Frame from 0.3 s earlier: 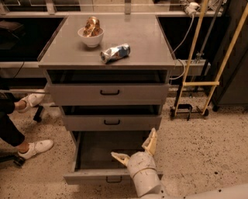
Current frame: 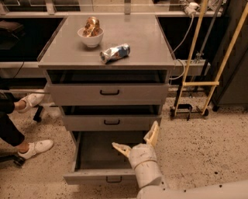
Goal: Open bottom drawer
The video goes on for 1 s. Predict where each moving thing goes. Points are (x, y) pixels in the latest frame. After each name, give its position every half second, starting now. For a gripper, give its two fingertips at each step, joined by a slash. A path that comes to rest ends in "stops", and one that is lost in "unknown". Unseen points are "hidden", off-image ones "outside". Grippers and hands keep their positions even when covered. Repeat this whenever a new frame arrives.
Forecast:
white robot gripper with yellowish fingers: (113, 144)/(156, 122) (126, 104)/(180, 84) (139, 59)/(210, 32)

